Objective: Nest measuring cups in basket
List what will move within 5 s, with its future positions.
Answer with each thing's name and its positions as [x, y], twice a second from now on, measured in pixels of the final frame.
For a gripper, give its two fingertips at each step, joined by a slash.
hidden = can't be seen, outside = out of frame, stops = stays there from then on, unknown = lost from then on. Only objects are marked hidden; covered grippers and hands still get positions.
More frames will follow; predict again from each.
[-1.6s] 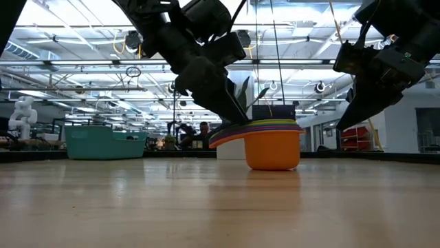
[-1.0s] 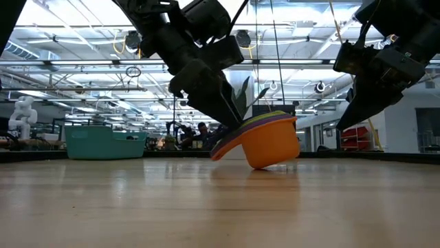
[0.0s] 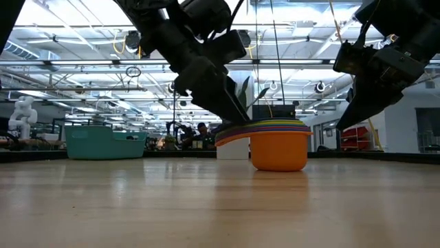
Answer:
stack of colorful measuring cups: [273, 142] [273, 142] [273, 142] [270, 141] [266, 140] [262, 137] [251, 128] [237, 113] [209, 103] [173, 95] [145, 96]
robot's left gripper: [249, 122]/[243, 124] [244, 133]/[236, 135] [242, 147]/[237, 149] [231, 155]/[228, 155] [230, 155]/[228, 155] [229, 148]/[228, 148] [217, 137]/[216, 137] [203, 124]/[205, 124] [179, 106]/[182, 106] [147, 90]/[150, 89] [123, 97]/[129, 98]
robot's right gripper: [342, 123]/[342, 123] [342, 123]/[342, 123] [342, 123]/[342, 123] [342, 123]/[342, 123] [342, 123]/[342, 123] [342, 123]/[342, 123] [342, 123]/[342, 123] [348, 128]/[348, 128] [355, 131]/[355, 131] [349, 125]/[349, 125] [349, 125]/[349, 125]

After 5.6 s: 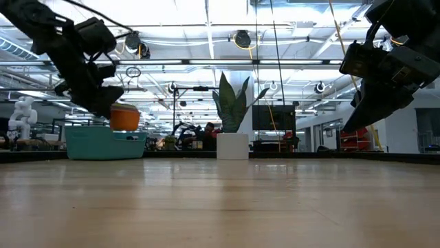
stack of colorful measuring cups: [122, 116] [124, 123] [124, 141] stops
robot's left gripper: [104, 115]/[111, 117] [107, 123]/[114, 124] [102, 140]/[109, 143] [101, 142]/[109, 145] [98, 142]/[112, 145] [107, 122]/[121, 124] [133, 100]/[139, 97] [129, 67]/[129, 66] [97, 53]/[97, 53] [108, 59]/[108, 59] [113, 71]/[112, 70]
robot's right gripper: [349, 125]/[349, 125] [344, 123]/[344, 123] [340, 119]/[340, 119] [341, 119]/[341, 119] [341, 119]/[341, 119] [340, 119]/[340, 119] [328, 105]/[328, 105] [331, 78]/[331, 78] [360, 68]/[360, 68] [384, 64]/[384, 64] [382, 56]/[382, 56]

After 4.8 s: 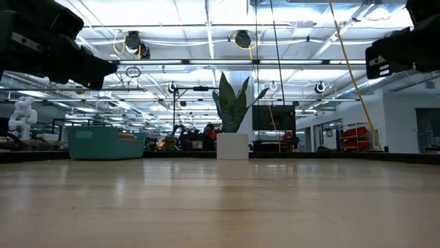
robot's left gripper: [117, 66]/[117, 66] [110, 77]/[110, 77] [114, 73]/[114, 73] [116, 78]/[116, 78] [117, 81]/[117, 81] [109, 74]/[109, 74] [107, 72]/[107, 72] [109, 63]/[109, 63] stops
robot's right gripper: [381, 56]/[381, 56] [380, 49]/[380, 49] [368, 52]/[368, 52] [359, 67]/[359, 67] [356, 70]/[356, 70] stops

